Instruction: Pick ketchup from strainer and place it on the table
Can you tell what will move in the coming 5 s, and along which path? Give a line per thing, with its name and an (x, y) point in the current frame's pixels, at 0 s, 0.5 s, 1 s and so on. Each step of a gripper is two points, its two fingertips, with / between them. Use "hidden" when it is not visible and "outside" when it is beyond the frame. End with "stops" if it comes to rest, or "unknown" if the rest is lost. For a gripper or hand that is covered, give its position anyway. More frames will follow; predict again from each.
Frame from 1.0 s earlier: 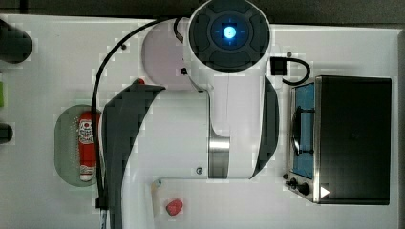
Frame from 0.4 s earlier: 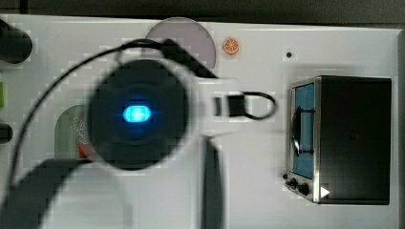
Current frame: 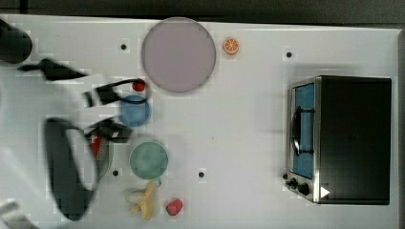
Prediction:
red ketchup bottle: (90, 143) (90, 143) (90, 143) (90, 143) (90, 143) (84, 141) (66, 133) (62, 114) (115, 78) hidden hidden
gripper: (118, 130)/(79, 115) (60, 154)/(22, 151) (73, 153)/(39, 153) (98, 150)/(69, 150) (100, 149)/(76, 148) (97, 148)/(78, 147) (69, 145)/(47, 139) (62, 129)/(37, 121) (143, 89)/(122, 78) (234, 87)/(214, 76) (237, 95)/(219, 85)

